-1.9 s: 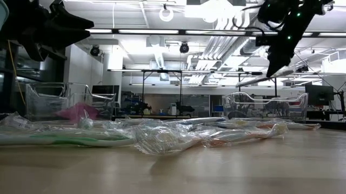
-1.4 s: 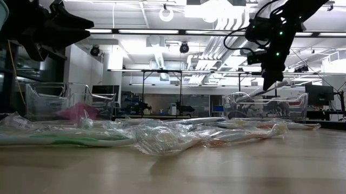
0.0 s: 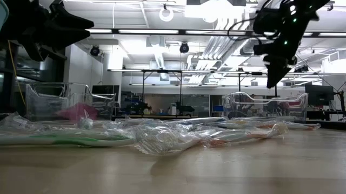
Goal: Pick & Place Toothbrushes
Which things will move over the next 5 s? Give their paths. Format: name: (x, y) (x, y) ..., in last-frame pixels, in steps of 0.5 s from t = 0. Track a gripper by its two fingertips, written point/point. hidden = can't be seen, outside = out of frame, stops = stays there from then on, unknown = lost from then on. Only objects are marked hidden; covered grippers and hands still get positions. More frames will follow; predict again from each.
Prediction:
wrapped toothbrush with yellowish bristles: (278, 125) (278, 125) (278, 125) (278, 125) (278, 125) (278, 125) (276, 123) (273, 118) (270, 114) (235, 78) (214, 57)
robot's left gripper: (94, 25)/(90, 33) (94, 25)/(90, 33) (94, 25)/(90, 33) (94, 25)/(90, 33) (94, 25)/(90, 33) (94, 25)/(90, 33) (94, 25)/(90, 34) (94, 25)/(90, 34) (94, 25)/(90, 34) (93, 19)/(91, 27) (94, 13)/(92, 18)
robot's right gripper: (269, 88)/(272, 86) (270, 74)/(272, 77) (272, 80)/(273, 84) (268, 98)/(271, 100) (264, 122)/(263, 118) (255, 126)/(253, 122) (252, 128)/(252, 125) (252, 128)/(251, 127) (248, 123)/(248, 123) (213, 65)/(213, 65) (195, 31)/(195, 31)

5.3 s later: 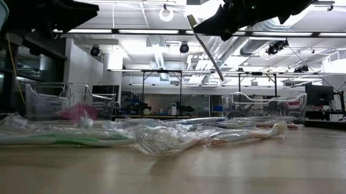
wrapped toothbrush with yellowish bristles: (207, 50) (207, 44) (200, 23) (195, 26) (191, 28) (182, 32) (159, 43) (136, 54) (106, 70) (88, 82) (80, 94)
robot's left gripper: (100, 8)/(99, 12) (140, 8)/(140, 16) (163, 3)/(162, 5) (181, 16)/(179, 13) (195, 21)/(193, 19) (194, 30)/(194, 30) (186, 41)/(185, 41) (144, 63)/(144, 64) (105, 75)/(105, 76) (87, 85)/(88, 88) (85, 84)/(87, 87)
robot's right gripper: (194, 30)/(194, 30) (195, 22)/(195, 22) outside outside outside outside/(183, 0) outside/(188, 8) (195, 10)/(201, 18) (195, 11)/(201, 18) (195, 17)/(201, 24) (195, 17)/(201, 24)

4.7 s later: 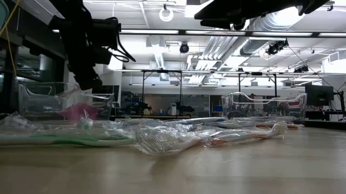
wrapped toothbrush with yellowish bristles: (82, 87) (79, 99) (76, 111) (73, 120) stops
robot's left gripper: (86, 84)/(88, 87) (83, 83)/(85, 87) (81, 79)/(85, 89) (88, 69)/(92, 78) (119, 57)/(121, 66) (124, 59)/(125, 68) stops
robot's right gripper: (195, 17)/(201, 24) (195, 17)/(201, 24) (195, 19)/(201, 25) (206, 44)/(218, 44) (221, 79)/(229, 79) (252, 99)/(263, 96) (263, 118)/(274, 112) (259, 122)/(269, 117) (260, 122)/(267, 119) (260, 129)/(267, 126) (262, 130)/(264, 128)

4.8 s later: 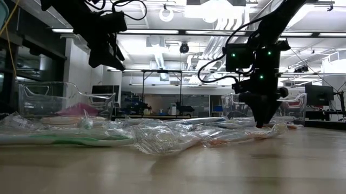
wrapped orange toothbrush: (264, 126) (262, 123) (260, 120) (239, 96) (208, 61) (192, 39) (191, 34) (191, 34) (186, 46) (165, 48) (144, 50)
robot's left gripper: (124, 60)/(124, 69) (124, 60)/(124, 69) (124, 60)/(124, 69) (124, 60)/(124, 69) (148, 50)/(148, 56) (167, 32)/(164, 32) (181, 28)/(179, 25) (185, 19)/(182, 15) (184, 19)/(183, 18) (184, 23)/(184, 23) (171, 50)/(171, 50)
robot's right gripper: (260, 130)/(266, 127) (263, 130)/(264, 130) (261, 123)/(261, 123) (235, 96)/(235, 96) (203, 63)/(203, 63) (193, 40)/(193, 40) (193, 38)/(193, 39) (193, 39)/(193, 39) (188, 53)/(188, 53) (187, 50)/(187, 51) (190, 52)/(189, 56)

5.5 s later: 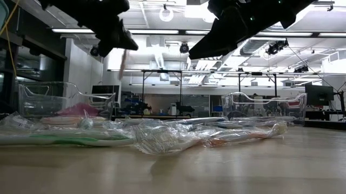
wrapped orange toothbrush: (123, 52) (106, 60) (90, 67) (77, 78) (75, 78) (73, 79) (75, 85) (77, 93) (76, 100) (75, 107) (74, 115)
robot's left gripper: (136, 49)/(136, 49) (120, 59)/(120, 59) (102, 59)/(102, 59) (90, 71)/(91, 71) (87, 67)/(92, 70) (82, 60)/(88, 64) (78, 72)/(84, 76) (85, 76)/(91, 80) (90, 68)/(95, 72) (111, 63)/(115, 67) (132, 56)/(132, 60)
robot's right gripper: (190, 53)/(190, 57) (191, 55)/(191, 58) (190, 55)/(191, 59) (190, 56)/(191, 59) (190, 56)/(191, 59) (190, 56)/(191, 59) (190, 56)/(191, 59) (190, 56)/(191, 59) (191, 58)/(192, 61) (219, 50)/(221, 53) (236, 59)/(237, 64)

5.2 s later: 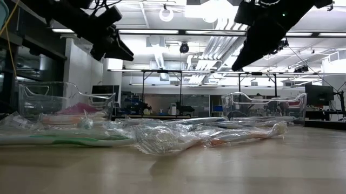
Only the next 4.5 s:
wrapped pale blue toothbrush: (150, 121) (150, 121) (150, 121) (150, 121) (150, 121) (150, 121) (150, 121) (158, 110) (168, 96) (179, 82)
robot's left gripper: (132, 56)/(132, 60) (138, 79)/(136, 84) (137, 101)/(134, 104) (141, 109)/(138, 112) (137, 115)/(134, 118) (135, 118)/(131, 121) (133, 124)/(128, 127) (137, 119)/(136, 119) (144, 103)/(144, 103) (158, 88)/(158, 88)
robot's right gripper: (233, 69)/(233, 70) (228, 68)/(229, 70) (229, 69)/(229, 71) (229, 69)/(230, 71) (229, 69)/(230, 71) (229, 69)/(230, 71) (229, 69)/(230, 71) (229, 69)/(230, 71) (221, 65)/(222, 67) (216, 60)/(218, 61)

